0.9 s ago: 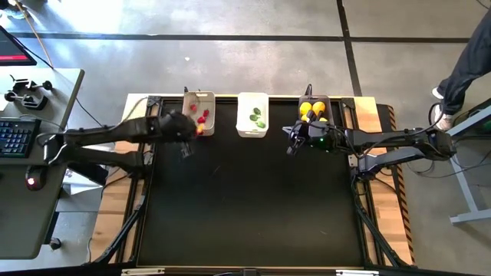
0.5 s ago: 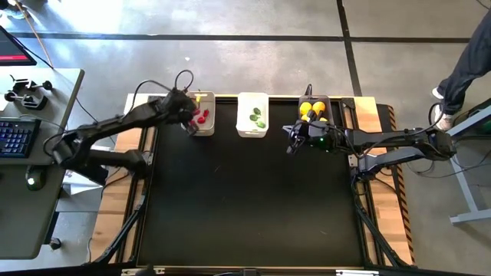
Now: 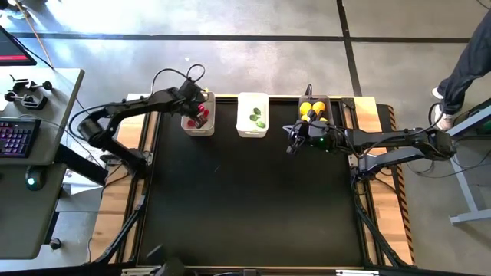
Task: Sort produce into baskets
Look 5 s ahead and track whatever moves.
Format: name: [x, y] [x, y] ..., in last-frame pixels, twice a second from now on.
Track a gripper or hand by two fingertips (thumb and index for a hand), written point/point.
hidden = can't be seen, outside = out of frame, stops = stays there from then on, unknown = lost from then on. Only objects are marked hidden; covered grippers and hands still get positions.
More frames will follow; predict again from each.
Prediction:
red strawberry: [201, 109] [203, 119] [205, 126] stops
left gripper: [199, 113]/[203, 107] [202, 117]/[205, 109] [206, 127]/[207, 120] [206, 139]/[205, 137] [199, 146]/[199, 145] stops
right gripper: [282, 129]/[282, 127] [282, 129]/[282, 127] [282, 135]/[282, 134] [287, 145]/[287, 144] [299, 144]/[299, 143] [307, 141]/[308, 140] [313, 135]/[314, 133] [315, 129]/[316, 127] stops

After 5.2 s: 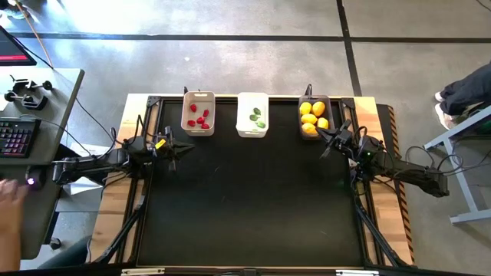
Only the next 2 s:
person's hand: [0, 192]/[5, 180] [0, 219]/[2, 206] [6, 204]/[11, 192] [13, 190]/[19, 178] [18, 179]/[25, 167]

